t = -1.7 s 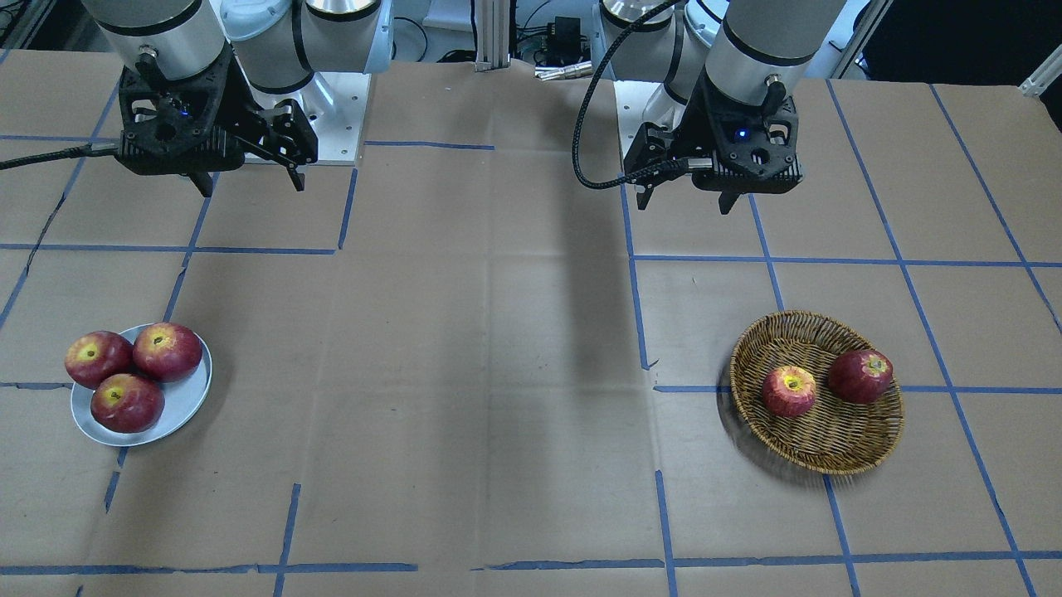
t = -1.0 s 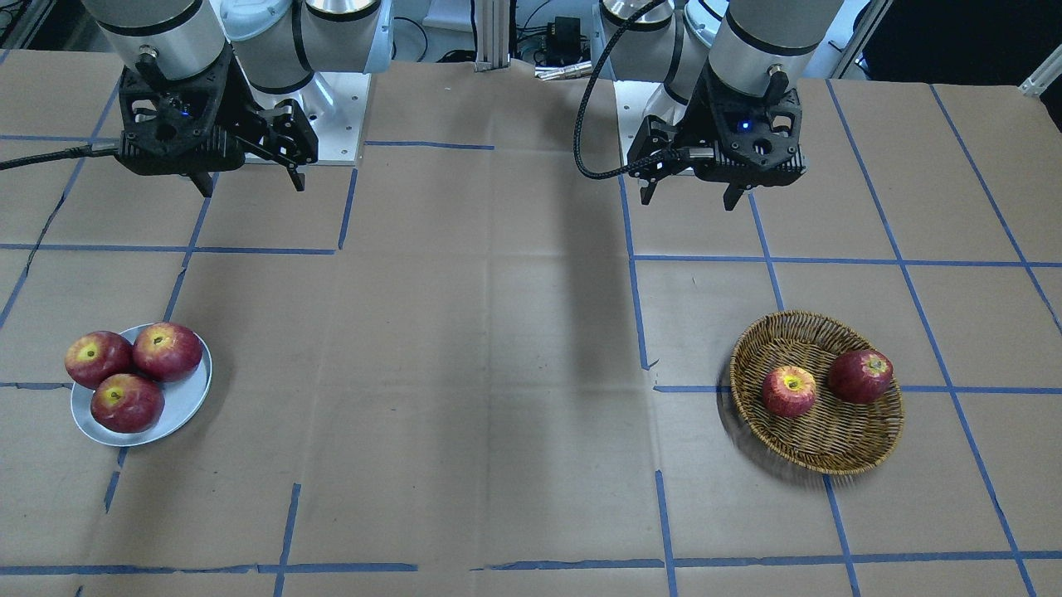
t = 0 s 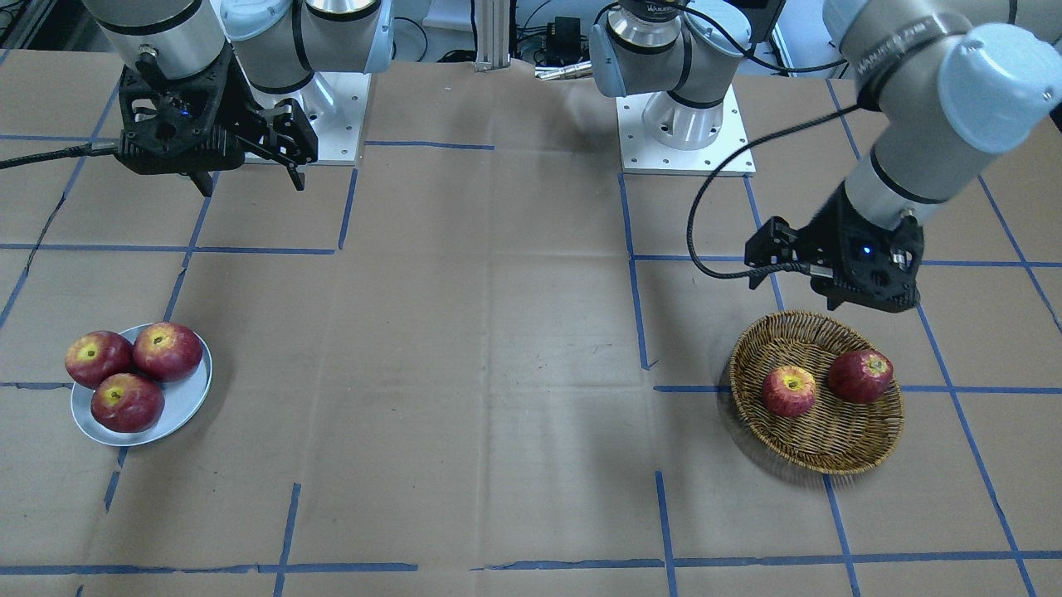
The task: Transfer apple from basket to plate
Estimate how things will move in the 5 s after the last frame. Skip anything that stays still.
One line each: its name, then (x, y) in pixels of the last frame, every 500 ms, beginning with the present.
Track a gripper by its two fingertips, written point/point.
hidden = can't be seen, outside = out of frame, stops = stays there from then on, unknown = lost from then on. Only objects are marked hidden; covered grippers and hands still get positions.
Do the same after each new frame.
red-yellow apple: (790, 391) (790, 391) (790, 391) (790, 391) (790, 391) (792, 392) (795, 394) (799, 393) (730, 375) (638, 368) (570, 381)
robot's left gripper: (819, 299)/(748, 280) (857, 361)/(790, 339) (839, 399)/(777, 376) (822, 404)/(764, 382) (812, 408)/(756, 387) (808, 410)/(753, 390) (816, 408)/(763, 391) (811, 405)/(774, 394) (765, 386)/(724, 378) (618, 368)/(577, 362) (510, 399)/(470, 392)

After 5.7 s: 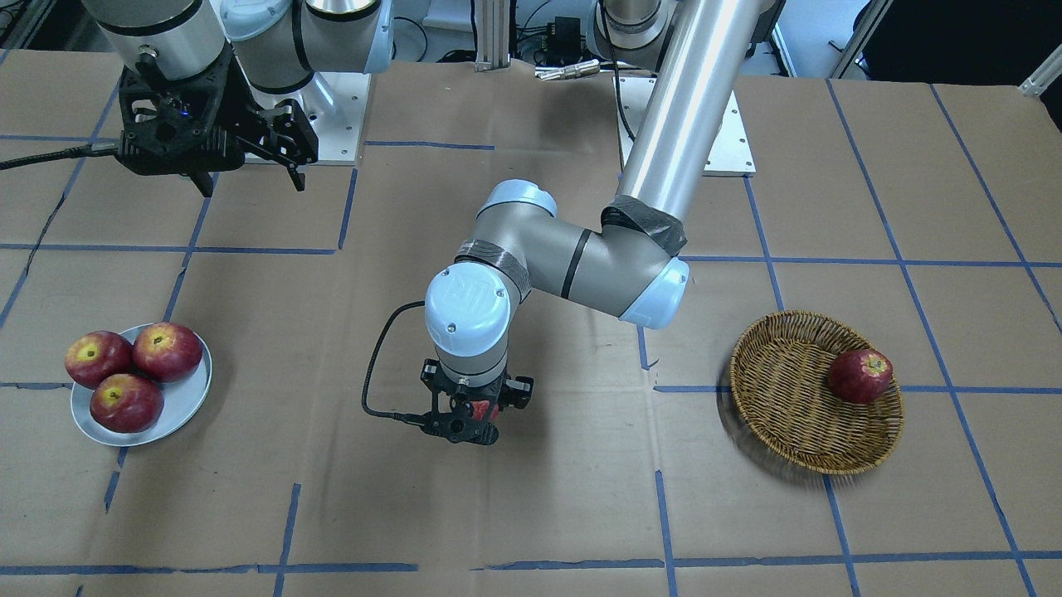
robot's left gripper: (499, 405)/(461, 398) (505, 396)/(467, 390) (513, 397)/(457, 388) (552, 379)/(484, 369) (715, 290)/(636, 278) (770, 212)/(688, 199) (776, 184)/(694, 173) (785, 183)/(702, 173) (786, 182)/(703, 172) (782, 181)/(698, 171) (778, 186)/(695, 175)
robot's right gripper: (298, 185)/(214, 191) (298, 185)/(214, 191) (298, 185)/(213, 191) (298, 185)/(213, 191) (297, 185)/(213, 190) (310, 195)/(225, 199) (377, 228)/(296, 231) (468, 284)/(395, 286) (521, 344)/(456, 345) (516, 378)/(454, 377) (511, 388)/(451, 386)

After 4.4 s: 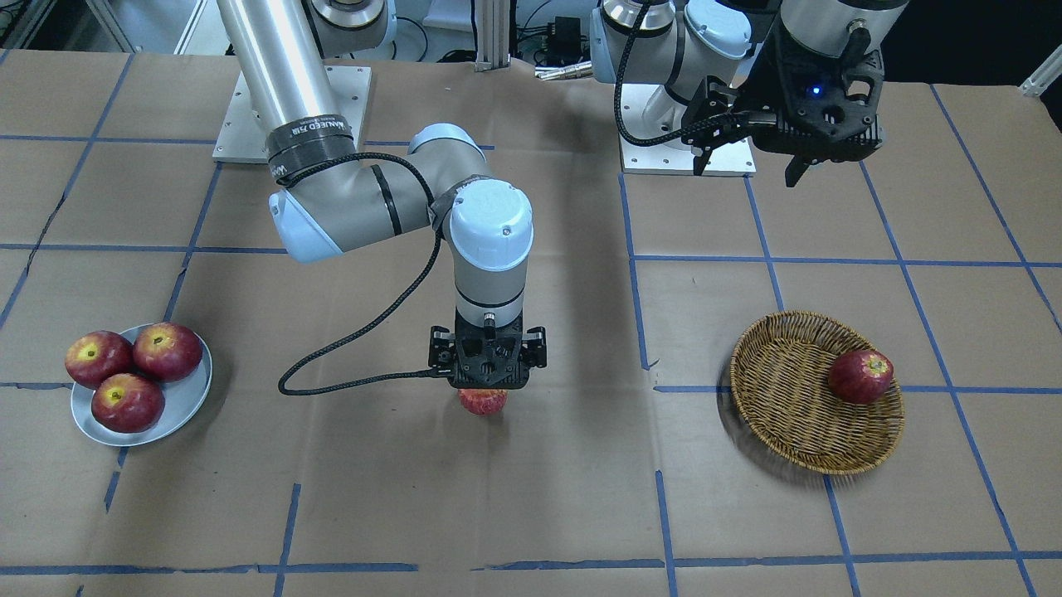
red-yellow apple: (483, 390) (483, 390) (483, 390) (483, 390) (476, 375) (420, 352) (293, 327) (150, 321) (95, 329) (98, 343) (101, 355)
robot's right gripper: (519, 373)/(457, 372) (511, 385)/(450, 383) (514, 398)/(455, 397) (512, 395)/(457, 394) (502, 386)/(461, 385) (464, 355)/(421, 354) (321, 325)/(271, 328) (170, 317)/(117, 322) (128, 331)/(80, 337) (127, 352)/(80, 359) (132, 355)/(86, 362)

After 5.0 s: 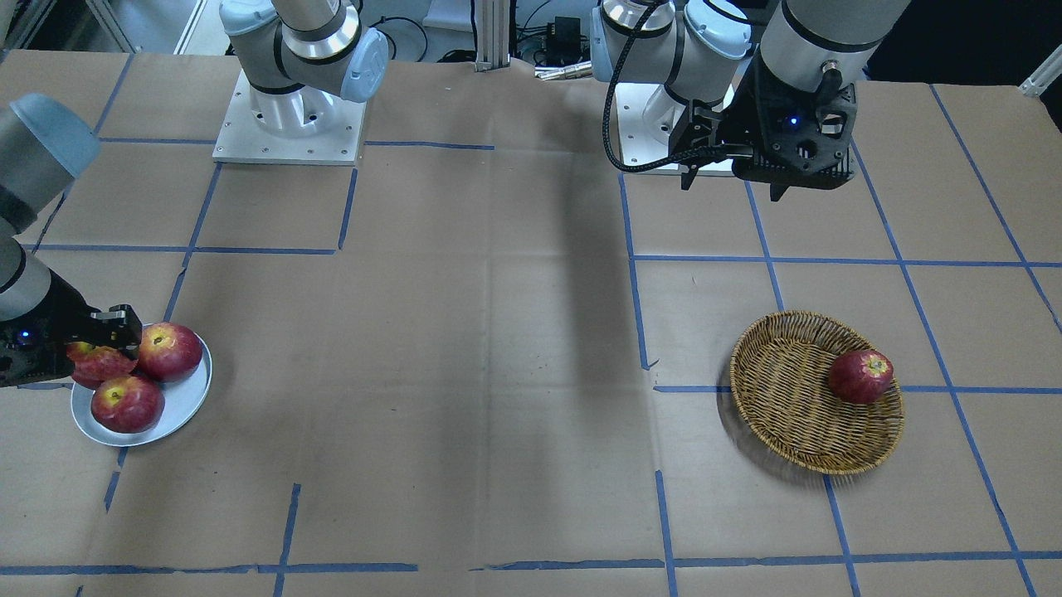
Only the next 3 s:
robot's left gripper: (768, 195)/(688, 185) (774, 189)/(692, 179) (774, 190)/(692, 181) (773, 189)/(691, 182) (781, 181)/(696, 173) (778, 173)/(693, 165) (775, 175)/(691, 166)
robot's right gripper: (132, 355)/(86, 362) (137, 350)/(68, 361) (92, 326)/(7, 336) (139, 257)/(46, 267) (297, 207)/(208, 214) (300, 194)/(212, 201) (284, 192)/(196, 197)

